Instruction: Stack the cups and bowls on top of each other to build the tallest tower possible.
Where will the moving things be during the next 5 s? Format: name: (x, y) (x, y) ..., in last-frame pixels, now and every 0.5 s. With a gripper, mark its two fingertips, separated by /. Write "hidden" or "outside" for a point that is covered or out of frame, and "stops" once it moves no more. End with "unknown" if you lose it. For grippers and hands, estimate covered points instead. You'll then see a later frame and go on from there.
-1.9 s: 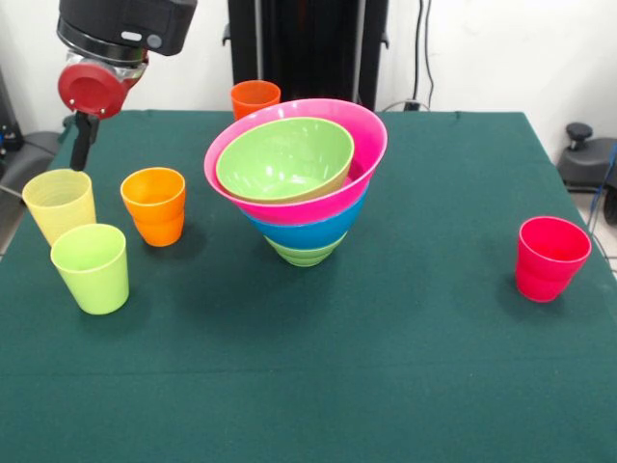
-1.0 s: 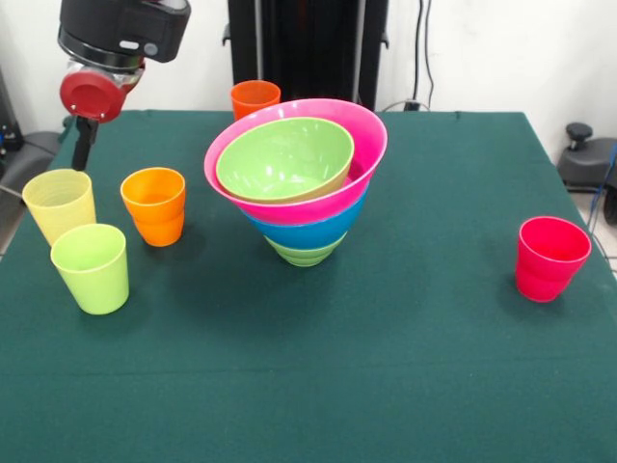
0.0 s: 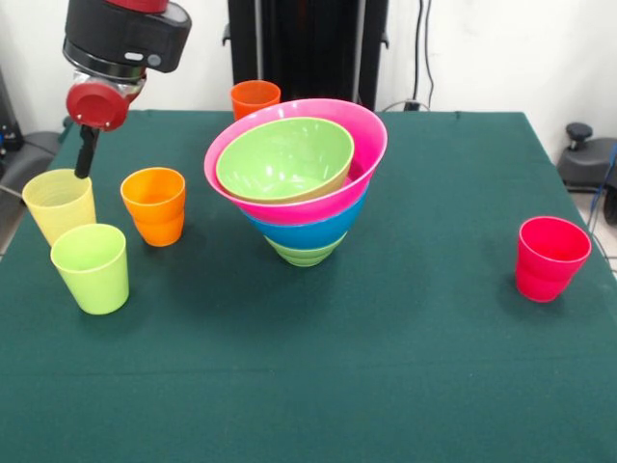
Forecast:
gripper: (80, 172)/(85, 153) (67, 173)/(73, 155) (60, 171)/(66, 153) (63, 174)/(70, 156) (60, 174)/(65, 156) (65, 180)/(69, 161) (72, 190)/(76, 172) stops

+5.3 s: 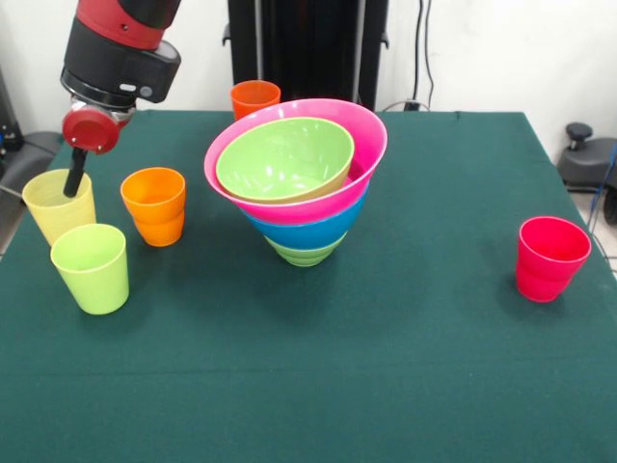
yellow cup: (62, 208) (62, 208) (62, 206) (60, 205) (61, 204) (66, 201) (70, 199) (76, 193) (79, 189) (83, 188) (81, 183)
gripper: (69, 191)/(73, 173) (73, 197)/(76, 179) (71, 202)/(73, 184) (70, 203)/(73, 185) (69, 208)/(71, 191) (79, 216)/(80, 199) (85, 218)/(85, 201) (86, 210)/(86, 210) (83, 208)/(83, 208) (82, 207)/(82, 207) (75, 201)/(75, 201)

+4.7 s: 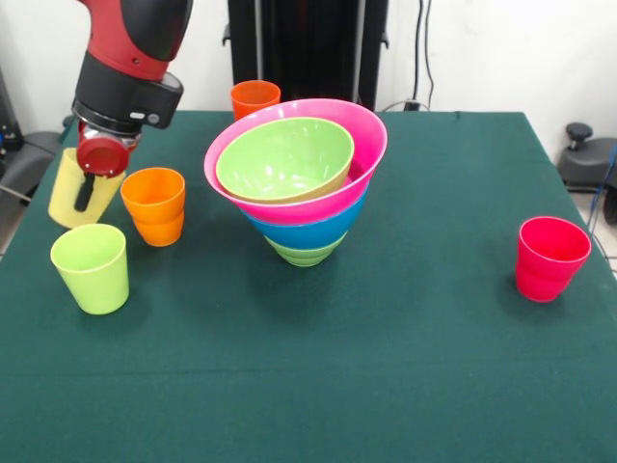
yellow cup: (86, 187) (79, 181) (76, 169) (82, 157) (98, 146) (119, 134) (132, 121) (126, 113) (123, 112) (129, 109) (136, 108)
gripper: (79, 205)/(79, 205) (71, 197)/(71, 197) (69, 186)/(69, 186) (72, 172)/(72, 172) (90, 164)/(90, 164) (113, 154)/(113, 154) (126, 141)/(126, 141) (120, 133)/(120, 133) (114, 132)/(114, 132) (122, 130)/(122, 130) (128, 129)/(128, 129)

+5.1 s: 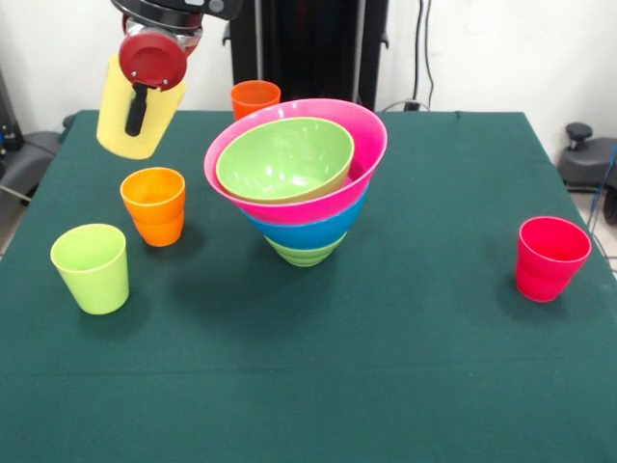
yellow cup: (138, 108) (157, 110) (179, 114) (197, 120) (207, 122) (214, 123) (223, 124) (232, 126) (249, 128) (253, 125) (255, 120)
gripper: (129, 129)/(129, 129) (151, 130)/(151, 130) (169, 134)/(169, 134) (190, 143)/(190, 143) (198, 145)/(198, 145) (206, 146)/(206, 146) (215, 147)/(215, 147) (222, 149)/(222, 149) (239, 150)/(239, 150) (244, 147)/(244, 147) (246, 141)/(246, 141)

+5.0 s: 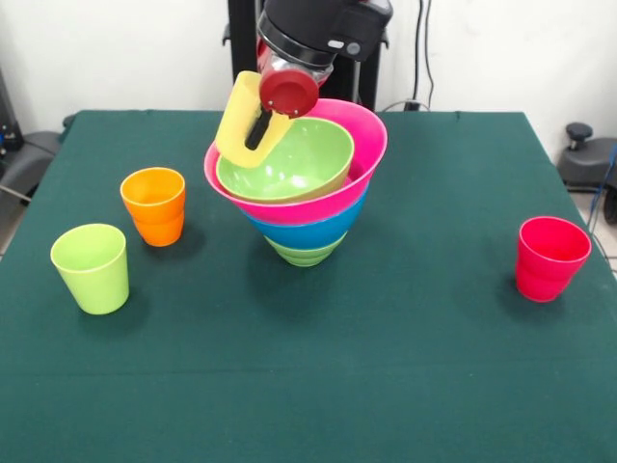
yellow cup: (255, 120) (255, 110) (255, 106) (259, 112) (260, 115) (273, 109) (278, 110) (281, 113) (283, 114) (284, 118) (285, 127)
smooth green bowl: (285, 163) (278, 161) (271, 159) (278, 164) stops
large pink bowl: (296, 167) (288, 166) (280, 165) (287, 169) stops
blue bowl: (303, 206) (296, 205) (290, 205) (295, 210) stops
gripper: (246, 141)/(246, 141) (245, 132)/(245, 132) (244, 127)/(244, 127) (249, 132)/(249, 132) (246, 137)/(246, 137) (263, 129)/(263, 129) (266, 130)/(266, 130) (268, 132)/(268, 132) (269, 133)/(269, 133) (269, 135)/(269, 135) (272, 146)/(272, 146)

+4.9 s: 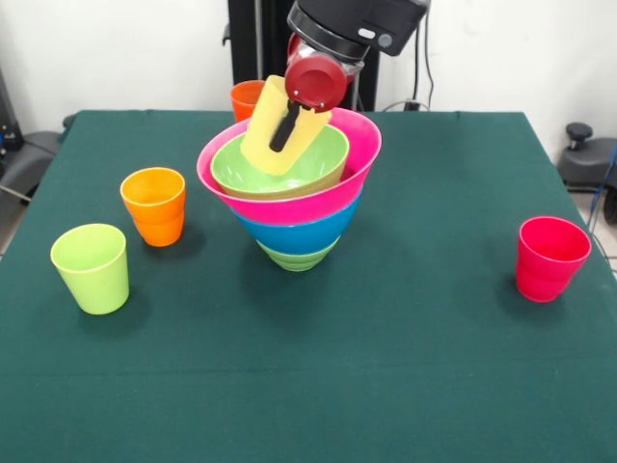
yellow cup: (284, 125) (286, 133) (292, 140) (298, 144) (302, 146) (303, 148) (301, 143) (299, 135) stops
gripper: (271, 143)/(271, 143) (274, 153)/(274, 153) (276, 156)/(276, 156) (288, 164)/(288, 164) (288, 164)/(288, 164) (289, 167)/(289, 167) (288, 162)/(288, 162) (285, 153)/(285, 153) stops

